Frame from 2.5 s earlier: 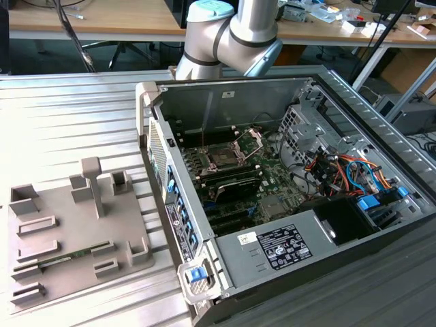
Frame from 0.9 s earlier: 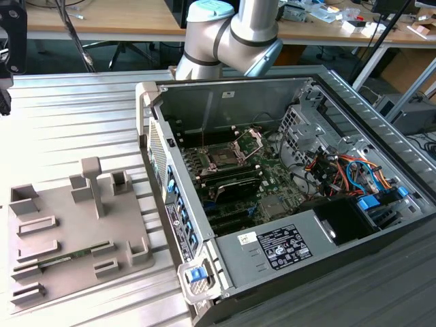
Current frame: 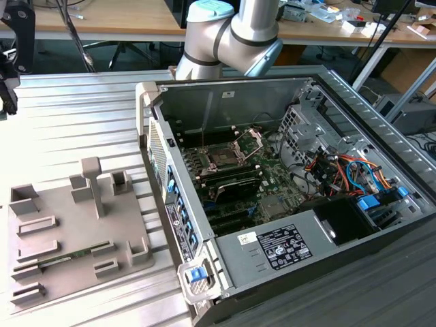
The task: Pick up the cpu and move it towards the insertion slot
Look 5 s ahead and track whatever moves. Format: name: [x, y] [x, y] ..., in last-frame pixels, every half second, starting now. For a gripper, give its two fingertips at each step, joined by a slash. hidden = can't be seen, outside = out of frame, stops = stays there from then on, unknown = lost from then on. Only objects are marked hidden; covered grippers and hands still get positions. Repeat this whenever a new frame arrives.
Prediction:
silver square CPU chip: [0, 105] [0, 105] [0, 105] [0, 104] [1, 104] [2, 104] [3, 104] [4, 104] [6, 104] [9, 103] [13, 103]
black Robotiq gripper: [0, 119]/[13, 112] [0, 119]/[16, 112] [0, 118]/[21, 112] [0, 118]/[25, 112] [0, 118]/[28, 111] [0, 117]/[31, 111] [0, 117]/[34, 111] [0, 117]/[36, 110] [0, 117]/[39, 110] [0, 116]/[42, 110] [0, 116]/[46, 110]

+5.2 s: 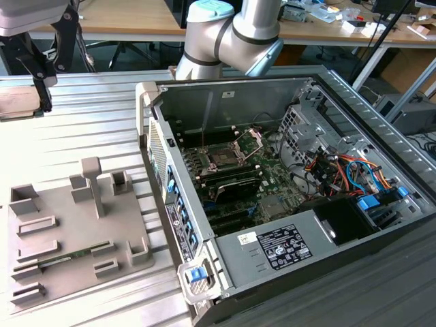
silver square CPU chip: [15, 103] [19, 103] [23, 103] [28, 102] [34, 102] [40, 101] [45, 101] [51, 101] [56, 101] [61, 100] [67, 100]
black Robotiq gripper: [0, 116]/[48, 110] [0, 116]/[51, 110] [0, 116]/[55, 110] [0, 115]/[60, 109] [4, 115]/[65, 109] [9, 114]/[71, 108] [15, 114]/[76, 108] [21, 114]/[81, 107] [27, 114]/[86, 107] [33, 113]/[91, 107] [39, 113]/[96, 106]

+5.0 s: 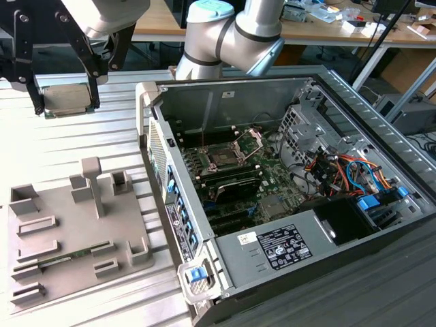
silver square CPU chip: [67, 100] [71, 100] [74, 99] [78, 99] [83, 99] [88, 99] [92, 98] [99, 98] [104, 98] [107, 98] [111, 97]
black Robotiq gripper: [39, 113]/[96, 106] [43, 113]/[99, 106] [47, 112]/[102, 106] [51, 112]/[106, 106] [57, 112]/[111, 105] [62, 111]/[116, 105] [67, 111]/[120, 105] [73, 110]/[125, 104] [78, 110]/[130, 104] [83, 110]/[134, 104] [86, 110]/[136, 104]

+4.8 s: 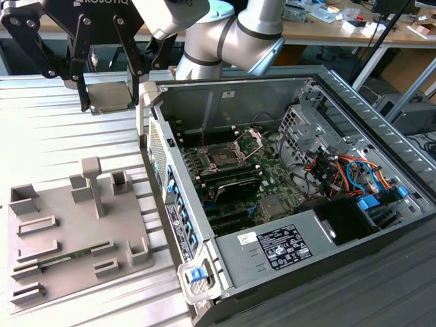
silver square CPU chip: [110, 97] [113, 97] [116, 97] [120, 97] [124, 97] [128, 96] [133, 96] [137, 96] [141, 95] [144, 95] [146, 95]
black Robotiq gripper: [85, 110]/[136, 104] [88, 109]/[138, 103] [92, 109]/[142, 103] [96, 109]/[145, 102] [99, 108]/[149, 102] [104, 108]/[153, 102] [110, 108]/[157, 101] [114, 107]/[161, 101] [118, 107]/[164, 101] [121, 107]/[167, 101] [123, 106]/[169, 101]

